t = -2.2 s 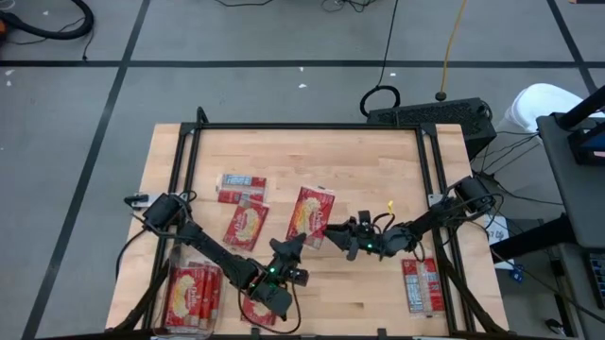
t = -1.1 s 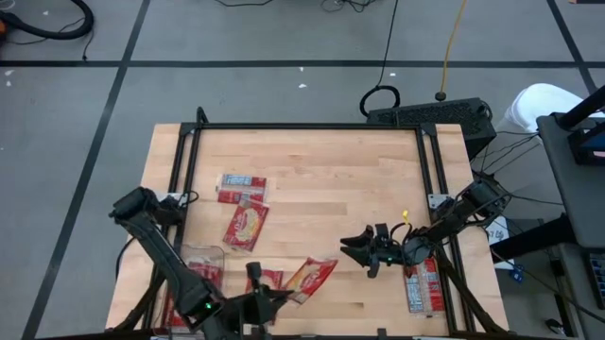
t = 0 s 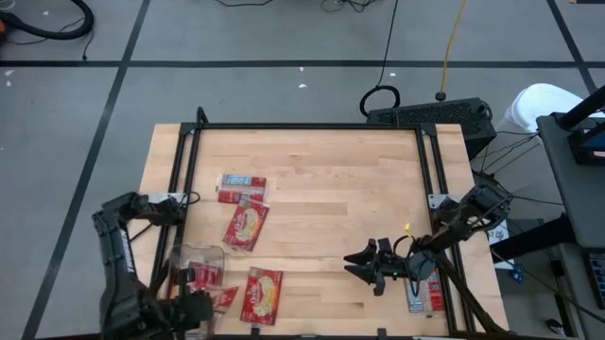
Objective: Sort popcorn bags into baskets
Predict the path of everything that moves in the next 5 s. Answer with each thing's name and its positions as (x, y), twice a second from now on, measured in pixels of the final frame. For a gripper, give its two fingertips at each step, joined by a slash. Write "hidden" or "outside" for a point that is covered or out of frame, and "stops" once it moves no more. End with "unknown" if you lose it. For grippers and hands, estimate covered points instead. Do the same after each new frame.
red popcorn bag: (210, 300) (196, 302) (184, 296) (186, 299) (184, 300) (184, 294) (186, 286) stops
robot's left gripper: (208, 308)/(209, 309) (189, 312)/(189, 314) (180, 282)/(180, 283) (177, 286)/(177, 290) (171, 299)/(170, 304) (175, 301)/(173, 318) (198, 296)/(197, 307) (236, 271)/(237, 275) (259, 259)/(261, 263) (276, 244)/(278, 248) (281, 242)/(283, 246)
robot's right gripper: (344, 266)/(344, 259) (342, 271)/(342, 263) (342, 272)/(342, 263) (342, 272)/(342, 263) (342, 272)/(342, 263) (342, 272)/(342, 263) (341, 273)/(341, 264) (322, 290)/(324, 279) (324, 271)/(326, 259) (384, 267)/(389, 257) (404, 267)/(413, 254)

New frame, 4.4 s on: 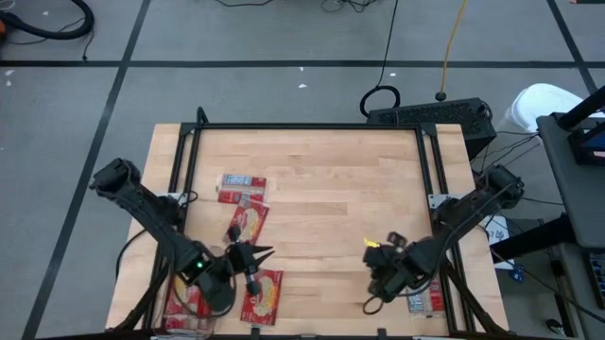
red popcorn bag: (423, 286) (423, 286) (423, 286) (415, 285) (402, 283) (383, 280) (347, 279) (329, 284) (326, 284) (325, 278) (326, 279)
robot's left gripper: (273, 247)/(275, 251) (281, 243)/(282, 246) (282, 242)/(283, 245) (283, 239)/(285, 242) (283, 239)/(285, 242) (285, 240)/(286, 244) (301, 253)/(303, 260) (302, 255)/(305, 273) (303, 260)/(304, 274) (311, 261)/(311, 278) (324, 267)/(319, 285)
robot's right gripper: (372, 268)/(376, 258) (403, 267)/(410, 255) (399, 276)/(409, 261) (404, 273)/(408, 266) (393, 273)/(393, 273) (358, 272)/(358, 272) (329, 280)/(329, 280) (321, 286)/(321, 286) (323, 286)/(323, 286) (330, 280)/(330, 280) (335, 285)/(335, 285)

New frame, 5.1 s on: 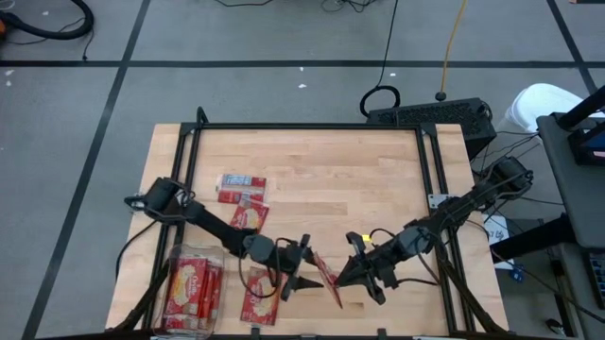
red popcorn bag: (327, 280) (327, 284) (320, 273) (307, 241) (303, 225) (303, 229) (306, 236) (315, 245) (324, 257) (333, 247) (330, 250)
robot's left gripper: (328, 270)/(322, 287) (333, 289)/(331, 294) (325, 281)/(325, 282) (302, 236)/(302, 237) (296, 226)/(296, 227) (294, 228)/(294, 230) (294, 226)/(296, 238) (289, 232)/(291, 250) (293, 246)/(293, 260) (291, 236)/(293, 253) (295, 229)/(297, 249)
robot's right gripper: (335, 285)/(335, 285) (334, 285)/(334, 285) (335, 273)/(334, 270) (336, 242)/(340, 228) (309, 230)/(315, 211) (307, 230)/(309, 222) (311, 235)/(311, 235) (326, 246)/(326, 245) (338, 259)/(338, 258) (349, 251)/(349, 250) (346, 253)/(347, 252)

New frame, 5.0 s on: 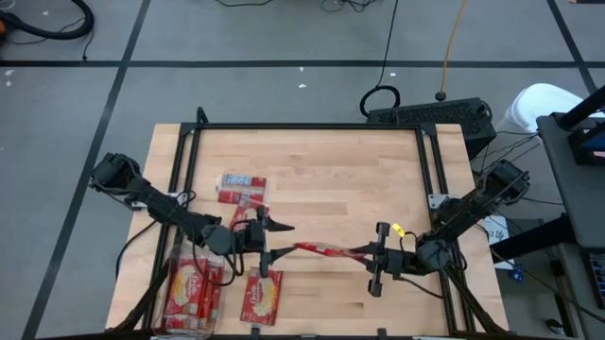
red popcorn bag: (330, 250) (328, 255) (323, 247) (321, 246) (313, 252) (306, 253) (304, 246) (301, 240) (300, 233) (309, 239) (314, 246)
robot's left gripper: (295, 229)/(297, 249) (304, 238)/(304, 260) (307, 240)/(307, 253) (308, 246)/(308, 247) (300, 251)/(299, 252) (292, 253)/(292, 255) (290, 243)/(290, 245) (289, 236)/(288, 239) (289, 233)/(289, 237) (291, 225)/(296, 240) (284, 238)/(288, 252)
robot's right gripper: (346, 253)/(347, 252) (347, 257)/(347, 257) (343, 248)/(343, 247) (340, 246)/(340, 243) (351, 255)/(355, 242) (327, 253)/(332, 237) (319, 247)/(323, 233) (311, 238)/(313, 225) (312, 234)/(312, 233) (322, 243)/(322, 242) (325, 251)/(325, 250)

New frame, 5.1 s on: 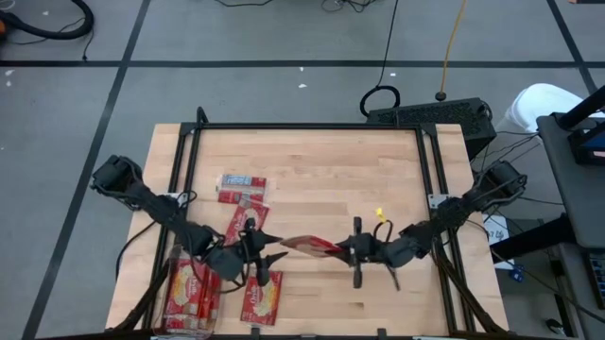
red popcorn bag: (313, 246) (314, 244) (313, 241) (313, 242) (312, 246) (278, 245) (239, 274) (197, 290) (188, 291) (180, 292) (176, 293)
robot's left gripper: (284, 240)/(287, 253) (303, 240)/(305, 258) (310, 231)/(311, 249) (306, 237)/(306, 253) (306, 249)/(306, 251) (279, 241)/(278, 242) (242, 262)/(242, 263) (202, 276)/(202, 277) (190, 275)/(191, 275) (181, 280)/(182, 280) (176, 275)/(181, 277)
robot's right gripper: (325, 251)/(325, 250) (327, 248)/(327, 247) (325, 245)/(325, 244) (325, 245)/(325, 244) (324, 247)/(324, 243) (322, 256)/(322, 242) (325, 258)/(325, 246) (327, 263)/(327, 251) (327, 263)/(327, 251) (328, 263)/(327, 251) (329, 268)/(329, 255)

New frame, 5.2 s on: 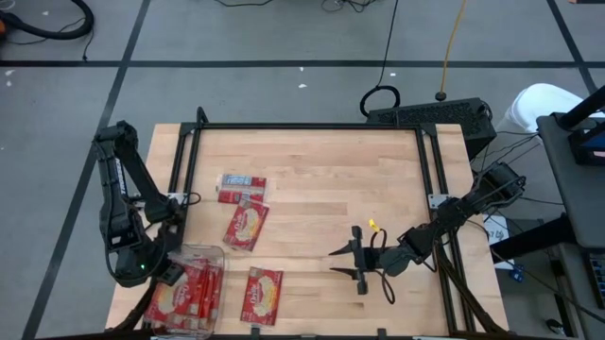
robot's left gripper: (168, 278)/(172, 281) (164, 281)/(168, 284) (172, 284)/(177, 288) (173, 277)/(182, 286) (182, 252)/(191, 263) (185, 254)/(192, 266) (176, 277)/(180, 284) (180, 303)/(182, 306) (199, 302)/(201, 304) (204, 280)/(206, 284) (214, 277)/(215, 281)
robot's right gripper: (329, 268)/(329, 255) (329, 268)/(329, 256) (329, 268)/(329, 256) (331, 273)/(330, 260) (331, 270)/(330, 258) (333, 272)/(332, 260) (332, 268)/(332, 256) (344, 265)/(344, 254) (344, 265)/(344, 253) (332, 264)/(333, 252) (307, 259)/(307, 247)

